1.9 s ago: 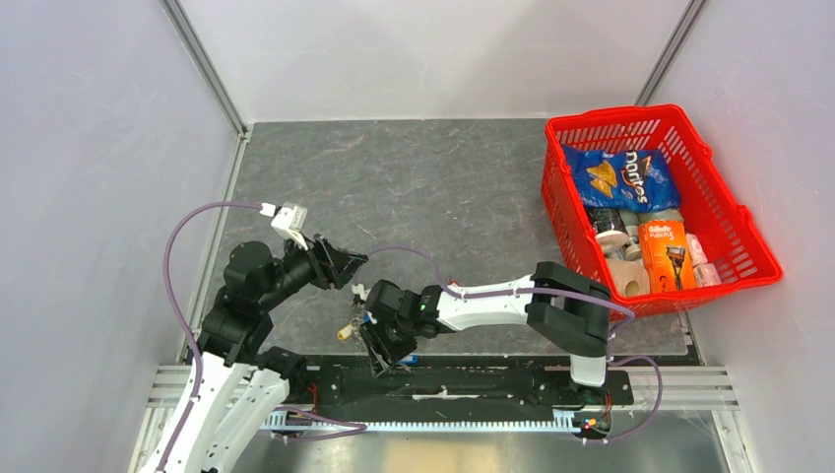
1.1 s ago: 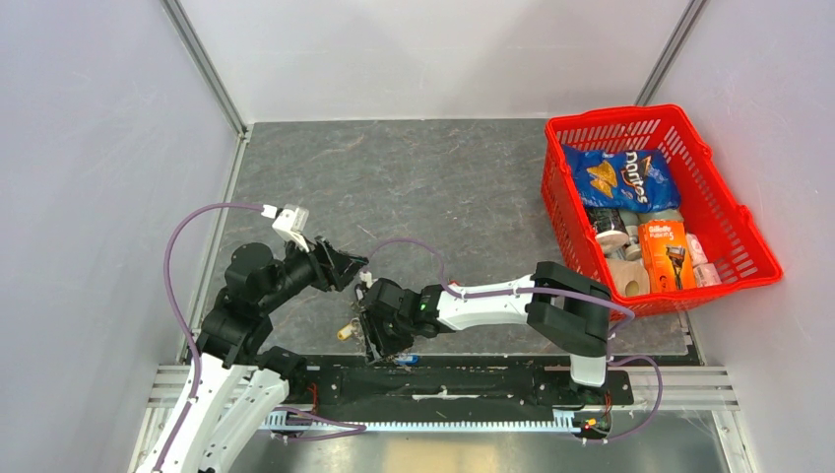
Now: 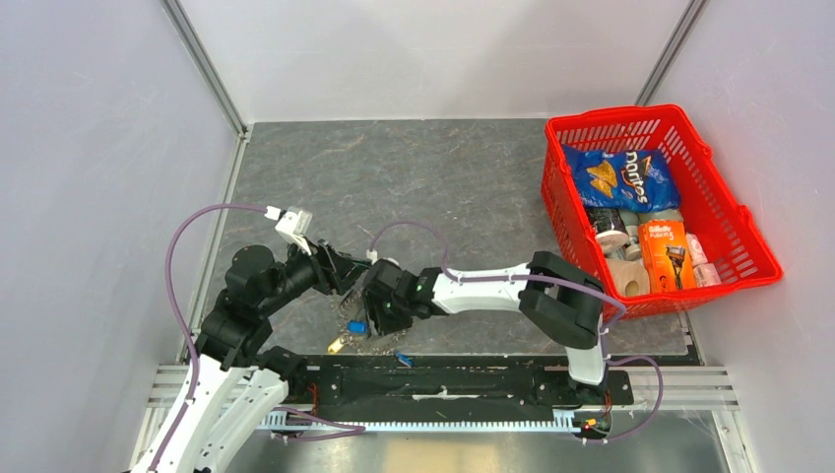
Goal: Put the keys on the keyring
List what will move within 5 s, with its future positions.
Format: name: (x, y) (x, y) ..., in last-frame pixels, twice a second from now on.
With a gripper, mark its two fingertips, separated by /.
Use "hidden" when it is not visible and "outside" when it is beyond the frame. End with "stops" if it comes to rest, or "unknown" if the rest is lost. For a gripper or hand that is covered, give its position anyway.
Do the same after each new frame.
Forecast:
large metal keyring with tagged keys: (377, 324) (378, 323) (378, 323) (378, 323) (378, 323) (378, 324) (378, 325) (382, 315) (391, 309) (402, 309) (401, 294)
robot's left gripper: (352, 256)/(369, 261) (353, 256)/(369, 262) (352, 256)/(369, 263) (354, 258)/(370, 265) (355, 258)/(371, 266) (355, 259)/(371, 266) (355, 259)/(371, 267) (355, 259)/(371, 267) (370, 260)/(376, 281) (368, 257)/(372, 283) (382, 254)/(384, 276)
robot's right gripper: (371, 334)/(386, 330) (380, 316)/(396, 311) (375, 340)/(390, 333) (374, 347)/(387, 343) (378, 348)/(387, 346) (380, 346)/(381, 346) (380, 347)/(381, 347) (385, 347)/(385, 347) (394, 294)/(394, 294) (402, 291)/(402, 291) (399, 271)/(399, 271)

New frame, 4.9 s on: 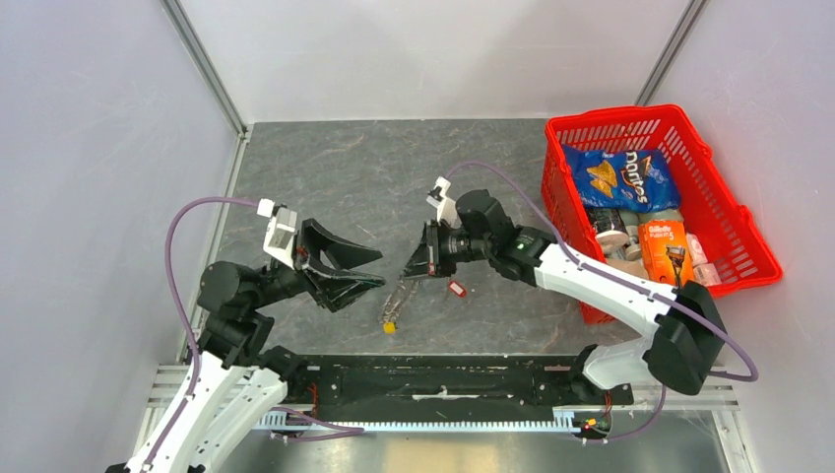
large metal keyring with tagged keys: (401, 295) (406, 282) (412, 284) (416, 286) (417, 289) (415, 290) (412, 293) (411, 298) (412, 304) (400, 308) (365, 264)
robot's left gripper: (382, 253)/(384, 276) (386, 257)/(388, 276) (386, 252)/(391, 270) (388, 245)/(389, 265) (396, 256)/(390, 277) (399, 270)/(391, 292) (403, 271)/(394, 291) (407, 275)/(401, 289) (409, 284)/(409, 284) (399, 290)/(399, 290) (357, 243)/(357, 243)
robot's right gripper: (400, 275)/(400, 275) (403, 261)/(403, 261) (408, 261)/(408, 261) (411, 266)/(411, 266) (411, 269)/(411, 269) (406, 267)/(406, 267) (404, 266)/(404, 266) (403, 273)/(403, 273) (402, 272)/(402, 272) (432, 252)/(434, 251) (451, 255)/(458, 251)

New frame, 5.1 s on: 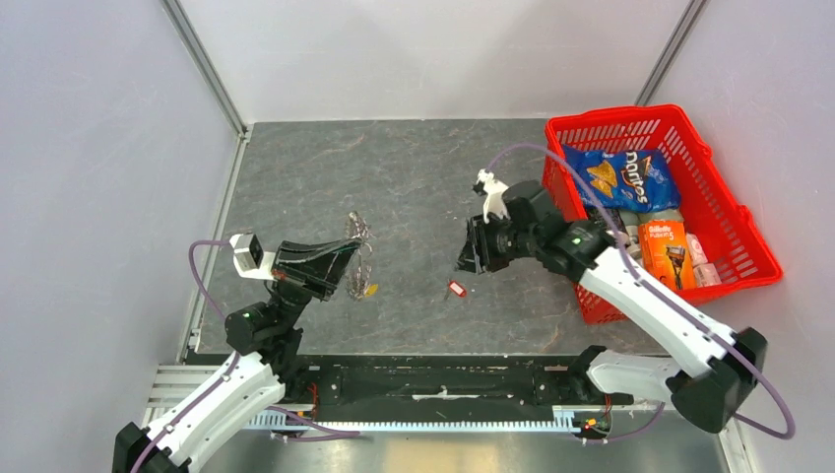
large metal keyring with tagged keys: (359, 256) (373, 284) (368, 288) (358, 292) (354, 298) (350, 305) (351, 305) (349, 307) (349, 309) (355, 305) (350, 293)
key with red tag: (455, 289) (455, 289) (455, 289) (454, 289) (455, 288) (455, 288) (447, 282) (445, 291) (440, 296) (406, 268) (386, 259)
robot's left gripper: (358, 238)/(358, 238) (357, 255)/(357, 255) (357, 267)/(357, 267) (351, 274)/(351, 274) (340, 284)/(340, 284) (343, 283)/(343, 283) (344, 280)/(344, 280) (343, 282)/(343, 282) (339, 287)/(339, 287) (342, 276)/(342, 276) (336, 270)/(336, 270)
robot's right gripper: (455, 266)/(465, 262) (455, 274)/(472, 272) (443, 273)/(459, 274) (439, 278)/(452, 277) (448, 281)/(452, 280) (454, 282)/(454, 282) (458, 267)/(458, 267) (456, 289)/(456, 289) (434, 282)/(434, 282) (397, 249)/(397, 249) (376, 245)/(376, 245)

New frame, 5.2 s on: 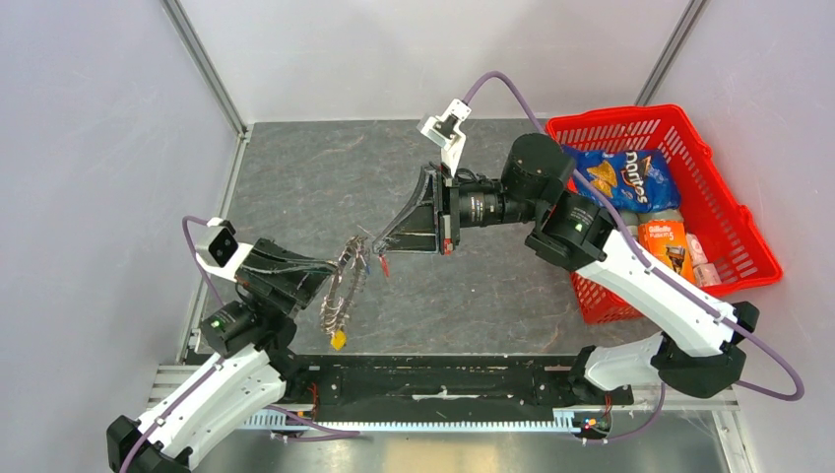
key with red tag: (382, 261) (368, 255) (355, 256) (356, 256) (421, 267) (461, 307) (467, 319) stops
robot's left gripper: (333, 263)/(333, 263) (333, 250)/(333, 250) (327, 251)/(327, 251) (324, 248)/(324, 248) (314, 259)/(314, 259) (321, 269)/(321, 269) (334, 271)/(334, 271) (336, 272)/(336, 272) (340, 270)/(340, 270) stops
robot's right gripper: (373, 244)/(373, 244) (358, 238)/(358, 238) (341, 234)/(341, 234) (341, 233)/(341, 233) (423, 242)/(423, 242) (457, 309)/(457, 309) (446, 300)/(467, 288) (458, 318)/(473, 310) (457, 315)/(467, 311) stops

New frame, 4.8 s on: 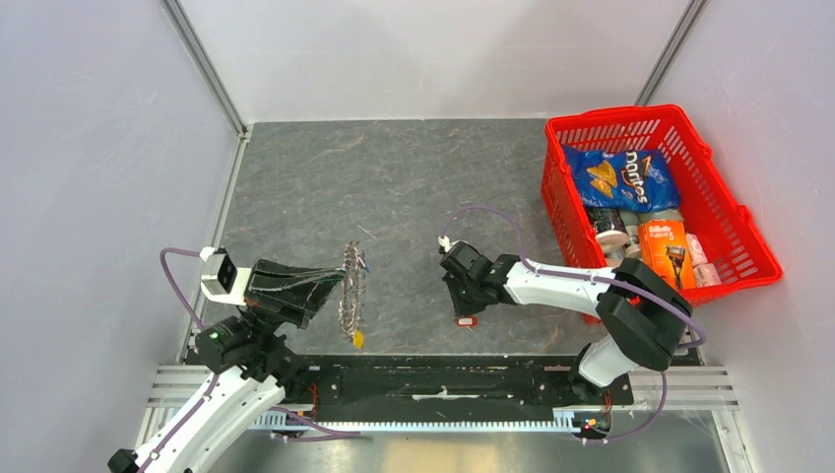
key with red tag: (466, 321) (466, 322) (468, 323) (468, 323) (467, 323) (464, 318) (460, 312) (457, 306) (447, 314) (423, 311) (400, 305)
robot's right gripper: (458, 313)/(460, 312) (457, 313)/(464, 311) (457, 322)/(465, 319) (457, 325)/(465, 322) (455, 321)/(462, 319) (457, 320)/(460, 319) (458, 316)/(458, 316) (456, 300)/(456, 300) (449, 311)/(449, 311) (421, 303)/(421, 303) (394, 293)/(394, 293)

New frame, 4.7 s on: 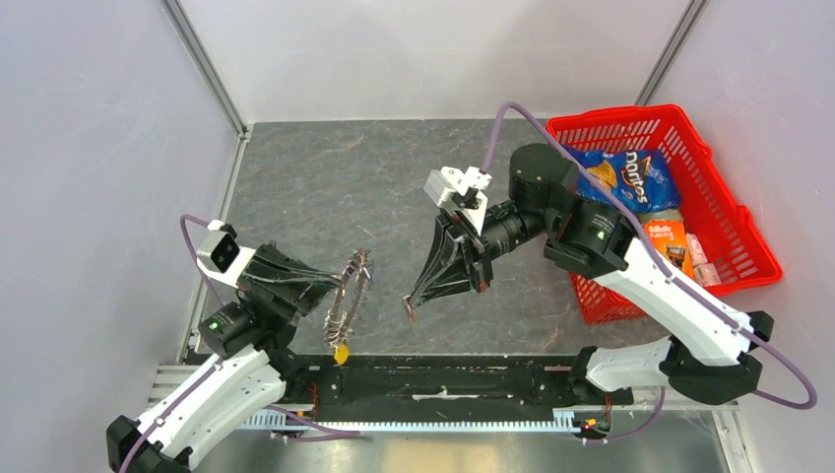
key with red tag: (410, 307) (393, 304) (376, 301) (362, 297) (355, 295) stops
robot's right gripper: (409, 299)/(409, 299) (382, 290)/(382, 290) (369, 288)/(369, 288) (356, 285)/(356, 285) stops

